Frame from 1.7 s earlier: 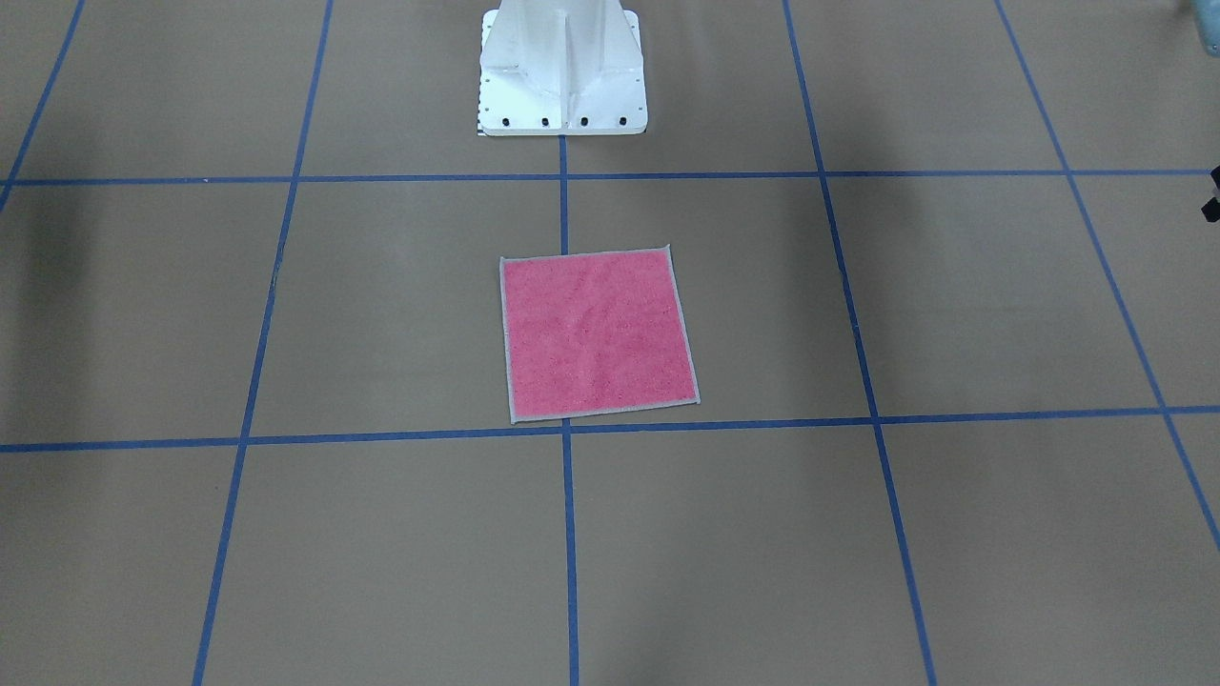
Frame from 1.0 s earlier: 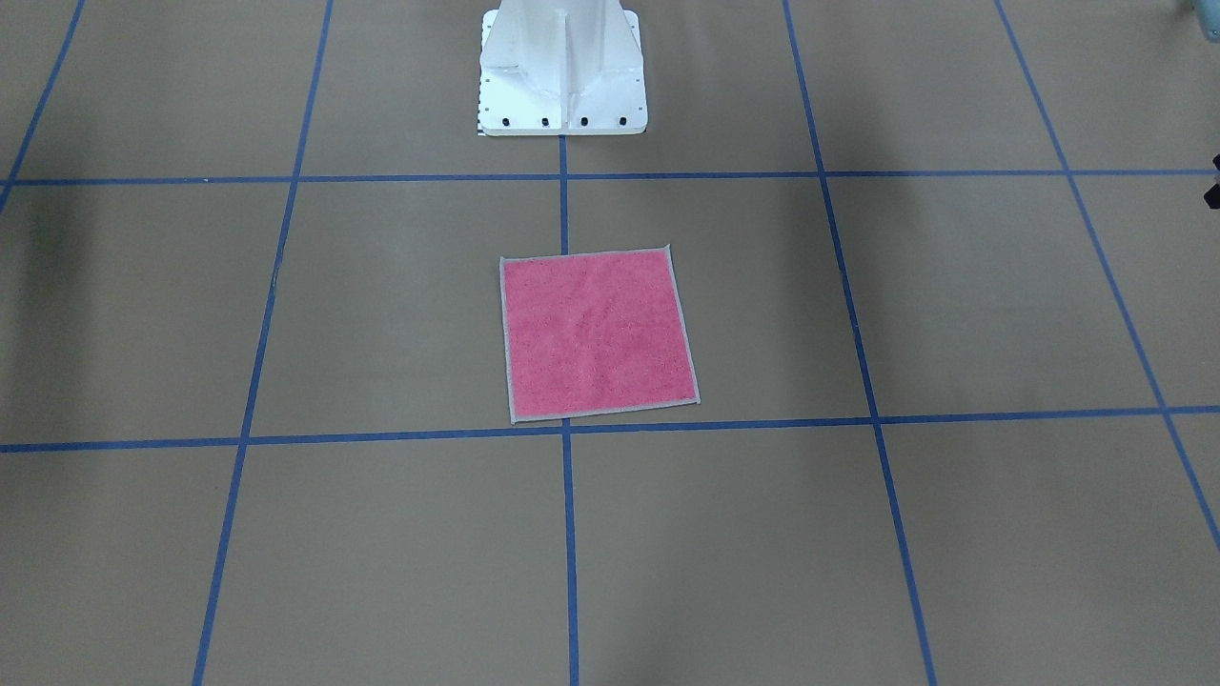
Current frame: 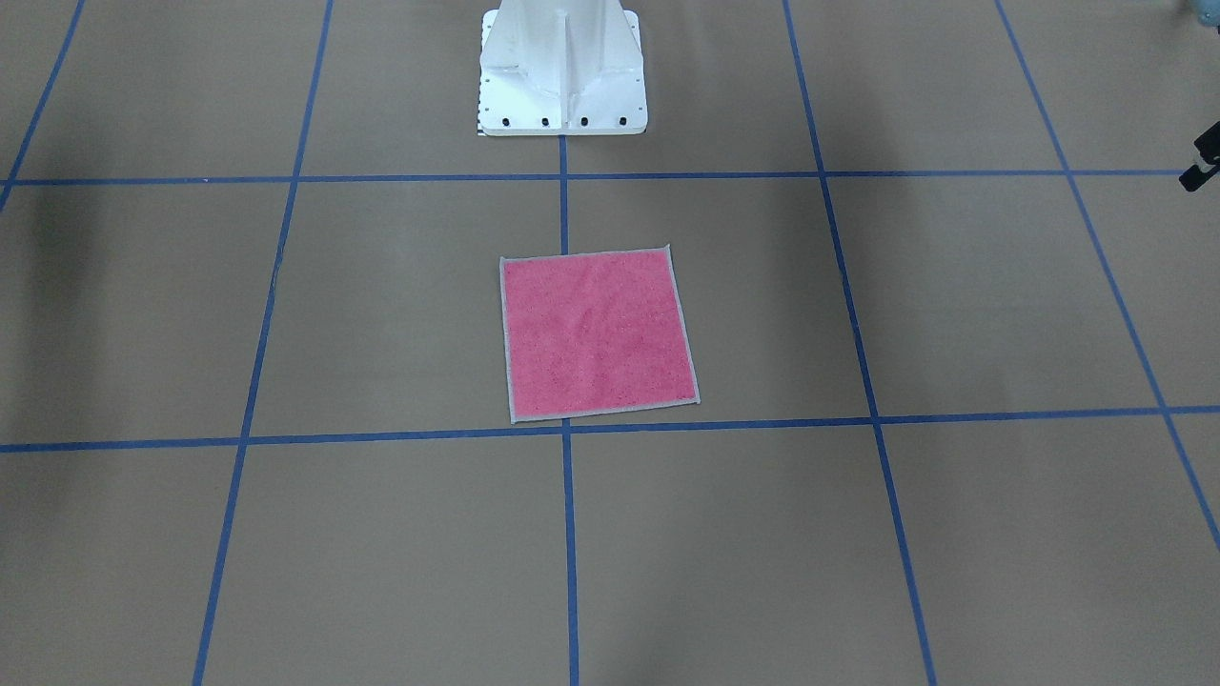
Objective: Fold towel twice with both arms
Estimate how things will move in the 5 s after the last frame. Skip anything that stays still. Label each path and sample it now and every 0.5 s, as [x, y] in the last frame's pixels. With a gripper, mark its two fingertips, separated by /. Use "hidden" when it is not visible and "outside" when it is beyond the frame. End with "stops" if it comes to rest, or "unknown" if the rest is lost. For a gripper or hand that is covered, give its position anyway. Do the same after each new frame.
robot's left gripper: outside/[1184, 189] [1149, 204]/[1099, 208] [954, 240]/[907, 254] [823, 237]/[778, 255] [759, 223]/[712, 244] [731, 216]/[683, 235] stops
robot's right gripper: outside outside [192, 300]/[135, 292] [369, 250]/[316, 241] [488, 240]/[437, 229] [531, 255]/[481, 240] [524, 270]/[478, 253] [520, 273]/[481, 256] [516, 272]/[489, 260] [515, 271]/[493, 261] [506, 264]/[506, 264]

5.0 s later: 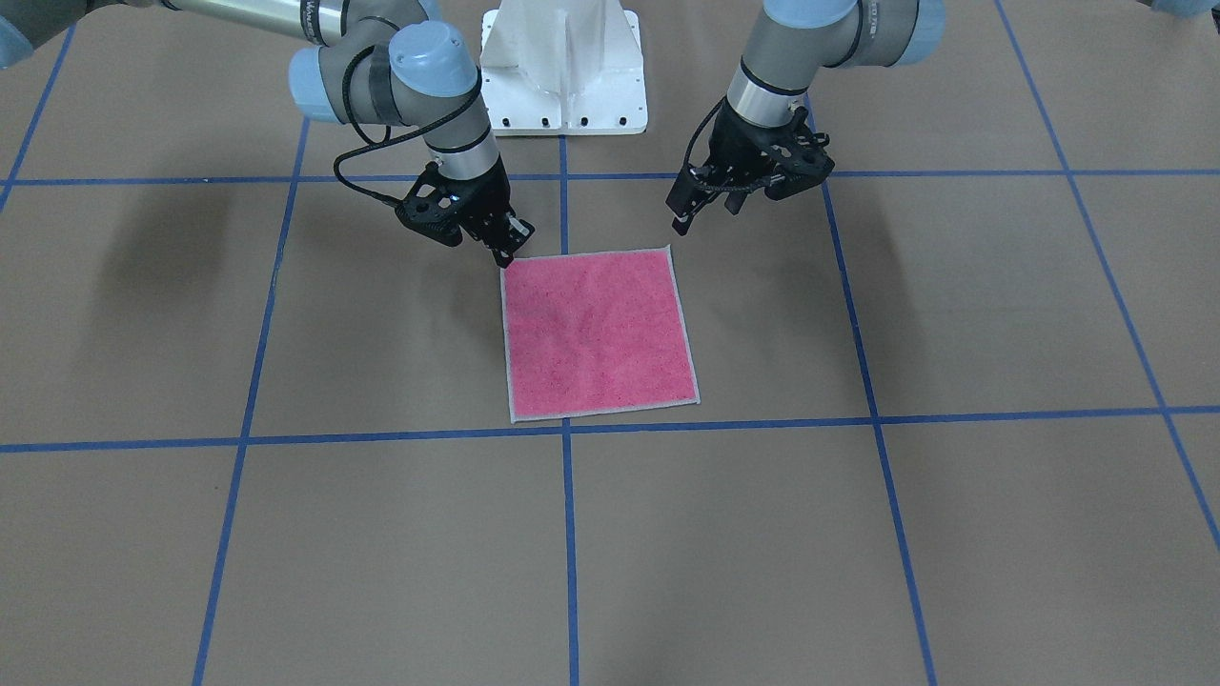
robot's left gripper: [727, 214]/[679, 232] [713, 203]/[665, 223] [697, 212]/[650, 232] [694, 228]/[648, 249] [683, 240]/[641, 257] [682, 248]/[643, 261] [687, 252]/[650, 265] [677, 255]/[653, 264] [680, 256]/[657, 264] [678, 256]/[658, 263] [671, 248]/[654, 255]

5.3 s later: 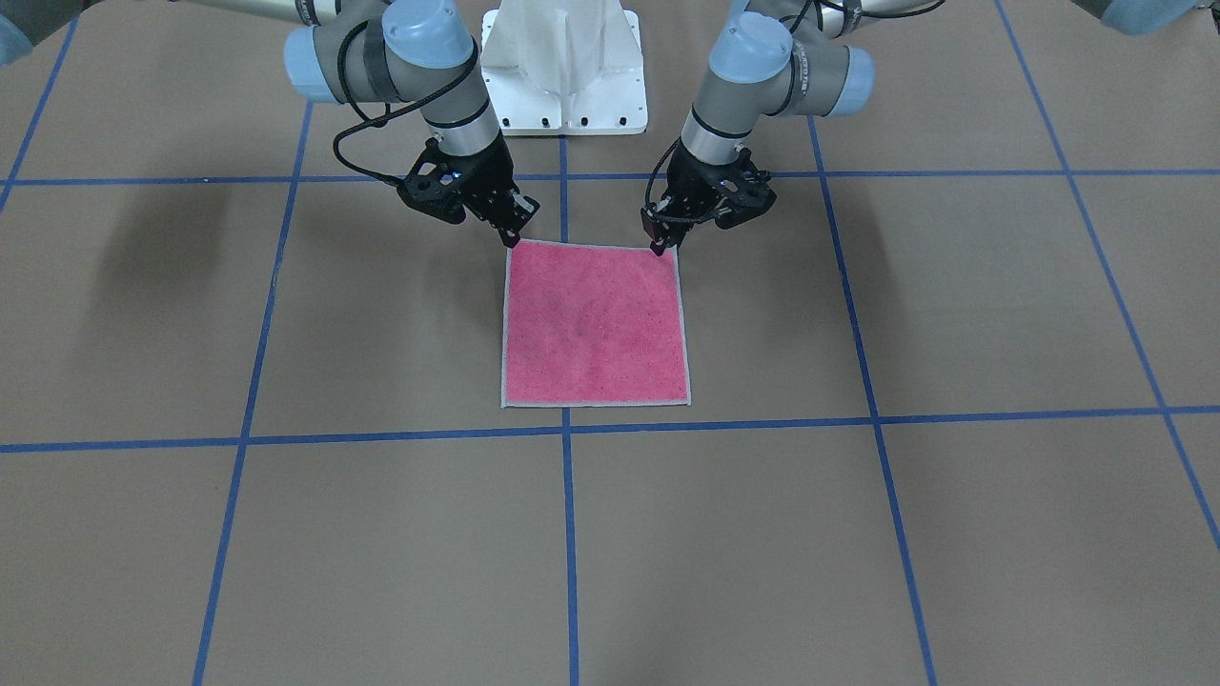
pink and grey towel: [595, 324] [593, 322] [592, 321] [588, 321] [581, 321] [576, 324] [578, 334] [580, 344] [581, 355] stops
robot's left gripper: [670, 247]/[654, 254] [672, 250]/[658, 255] [663, 251]/[663, 251] [654, 236]/[654, 236] [644, 227]/[644, 227] [650, 272]/[650, 272] [652, 323]/[652, 323] [649, 348]/[649, 348] [655, 356]/[655, 356] [669, 366]/[663, 370] [696, 357]/[661, 384]
robot's right gripper: [513, 244]/[513, 244] [512, 245]/[512, 245] [512, 245]/[511, 245] [500, 231]/[500, 231] [490, 230]/[489, 230] [485, 276]/[484, 276] [490, 316]/[489, 316] [490, 355]/[489, 355] [497, 370]/[497, 370] [500, 392]/[490, 385] [522, 424]/[475, 386]

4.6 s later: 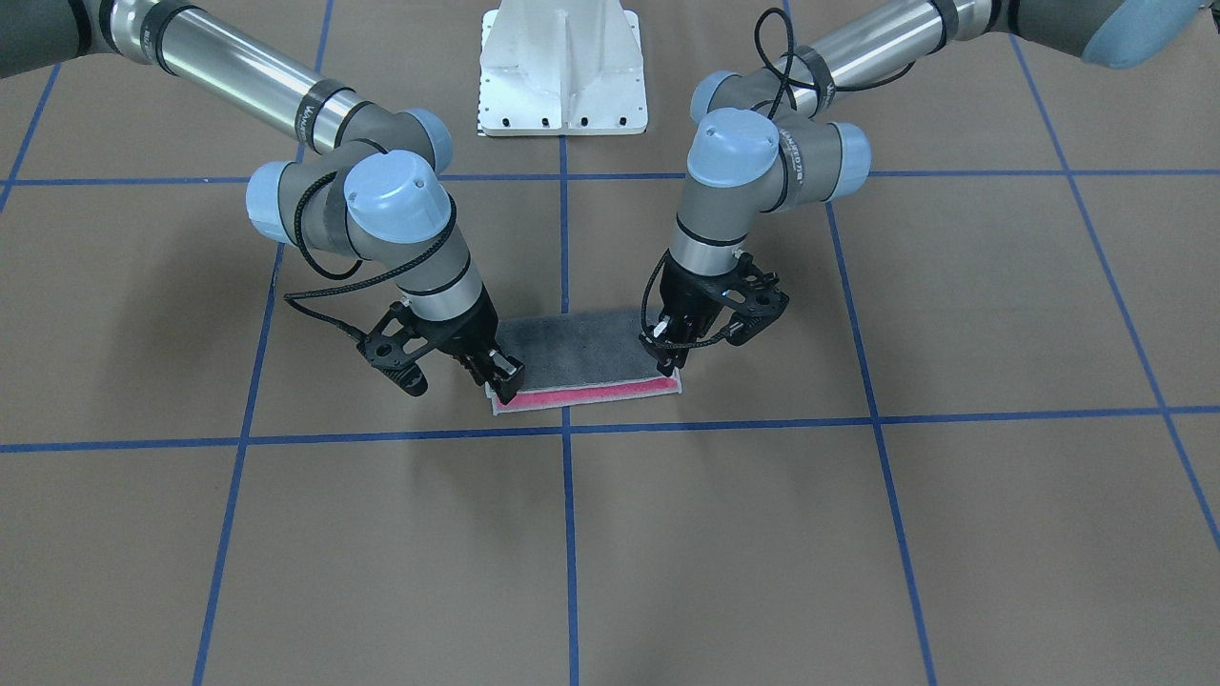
pink and grey towel: [581, 360] [581, 360] [581, 360] [581, 360] [581, 360] [581, 358] [580, 353] [580, 346] [586, 332] [591, 318] [595, 309]
robot's left gripper: [672, 367]/[664, 372] [698, 353]/[658, 383] [694, 340]/[650, 372] stops
robot's right gripper: [505, 398]/[489, 386] [521, 423]/[474, 385] [509, 363]/[464, 330] [508, 338]/[471, 305] [512, 348]/[481, 318] [501, 345]/[484, 329] [493, 335]/[488, 330] [500, 305]/[497, 302] [532, 256]/[529, 253] [572, 219]/[567, 214] [575, 226]/[564, 215]

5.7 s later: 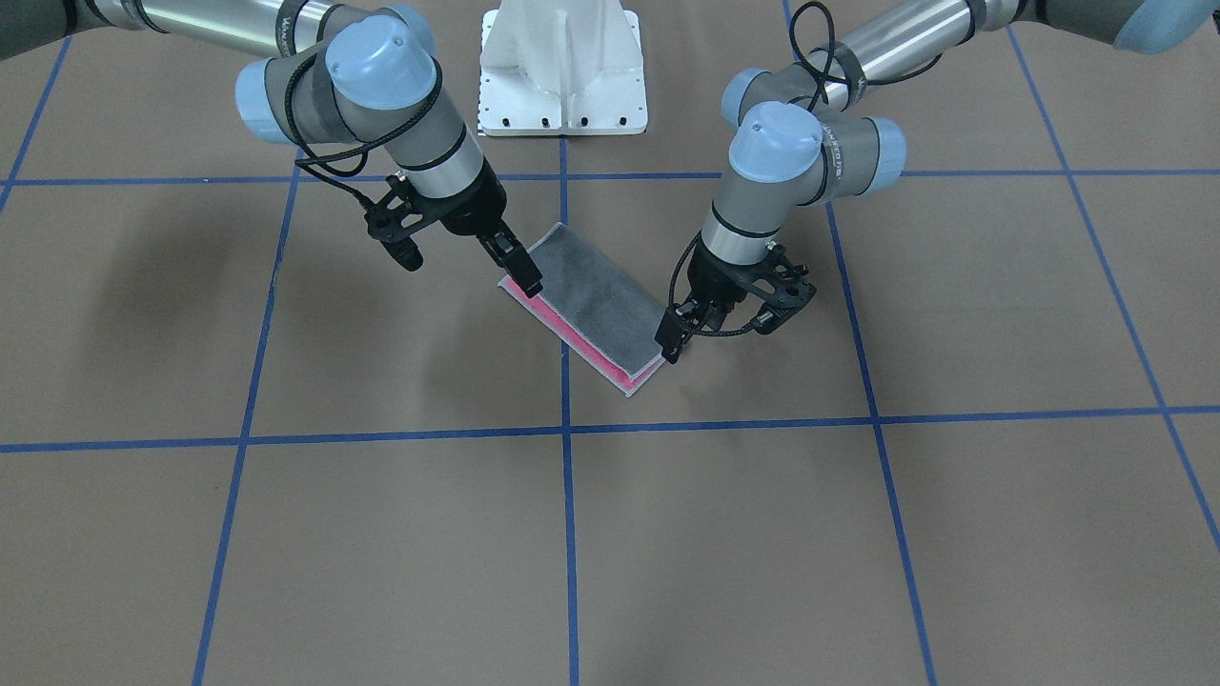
pink and grey towel: [595, 309] [595, 309] [595, 309] [593, 315] [586, 340] [583, 352] [582, 360] stops
robot's left gripper: [709, 330]/[668, 359] [681, 321]/[654, 338] [668, 323]/[658, 329] [655, 340]/[654, 340] [630, 378]/[630, 378] [610, 419]/[609, 420] [628, 402]/[590, 420] [673, 333]/[625, 357] [639, 293]/[602, 312] [634, 284]/[602, 300] [630, 283]/[601, 298]
robot's right gripper: [534, 294]/[500, 253] [523, 308]/[489, 267] [520, 309]/[486, 268] [520, 309]/[485, 267] [517, 309]/[483, 267] [512, 310]/[478, 268] [510, 313]/[476, 270] [508, 315]/[475, 272] [481, 331]/[446, 289] [466, 340]/[428, 299] [466, 338]/[428, 298]

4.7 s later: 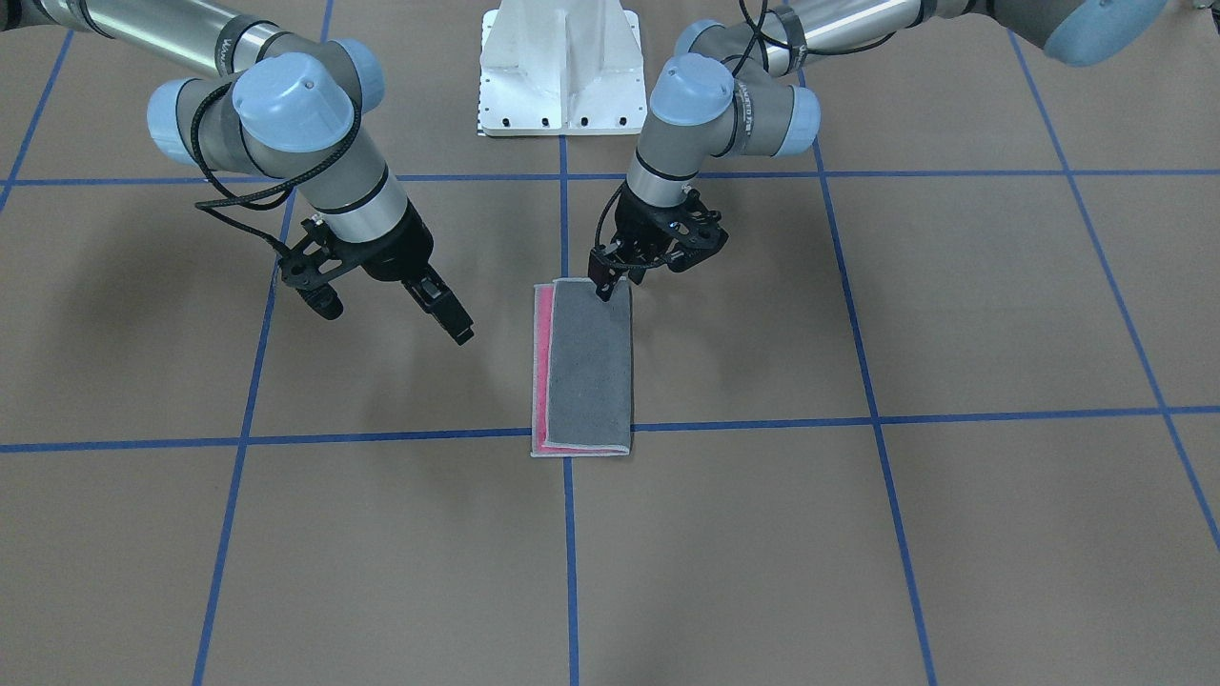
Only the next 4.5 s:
pink and grey towel: [581, 368] [580, 370] [579, 378] [578, 399] [573, 419] [568, 440] [562, 459] [559, 463] stops
robot's left gripper: [631, 283]/[601, 298] [624, 286]/[605, 296] [612, 299]/[611, 299] [601, 335]/[600, 335] [588, 388]/[587, 388] [571, 427]/[569, 428] [560, 456]/[559, 457] [546, 472]/[545, 473] [539, 482]/[538, 483] [541, 488]/[520, 503]
robot's right gripper: [465, 340]/[427, 299] [466, 338]/[428, 297] [464, 339]/[427, 298] [462, 340]/[425, 299] [456, 342]/[418, 301] [452, 344]/[415, 303] [442, 348]/[406, 306] [432, 351]/[395, 310] stops

